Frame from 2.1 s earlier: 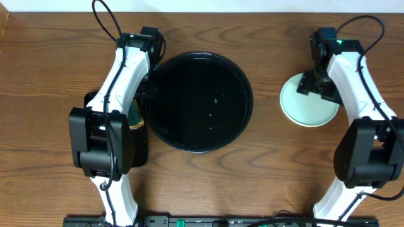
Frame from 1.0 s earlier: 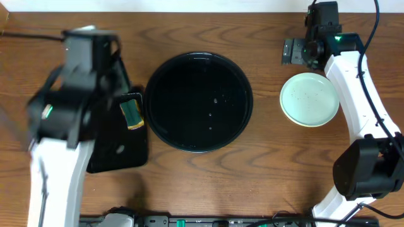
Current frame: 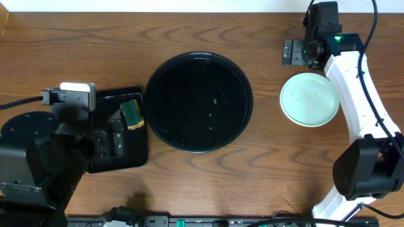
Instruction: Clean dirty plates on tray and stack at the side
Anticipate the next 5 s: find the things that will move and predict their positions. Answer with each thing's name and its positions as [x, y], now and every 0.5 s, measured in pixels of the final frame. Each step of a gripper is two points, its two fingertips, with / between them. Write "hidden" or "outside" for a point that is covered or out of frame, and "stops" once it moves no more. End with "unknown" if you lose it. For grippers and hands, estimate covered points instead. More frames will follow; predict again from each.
robot's left gripper: [75, 111]/[119, 114] [76, 118]/[120, 121] [61, 69]/[112, 71] [15, 81]/[75, 78] [59, 110]/[102, 104] [74, 125]/[109, 119] [97, 126]/[126, 120] [104, 134]/[132, 127] stops

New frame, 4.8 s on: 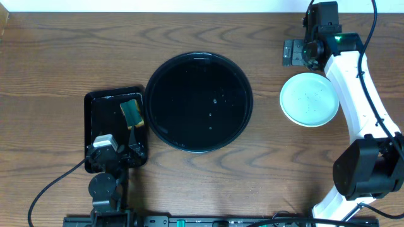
robot's right gripper: [289, 54]/[323, 55] [301, 40]/[339, 40] [345, 50]/[399, 54] [319, 104]/[358, 110] [304, 120]/[338, 125] [289, 131]/[323, 128] stops

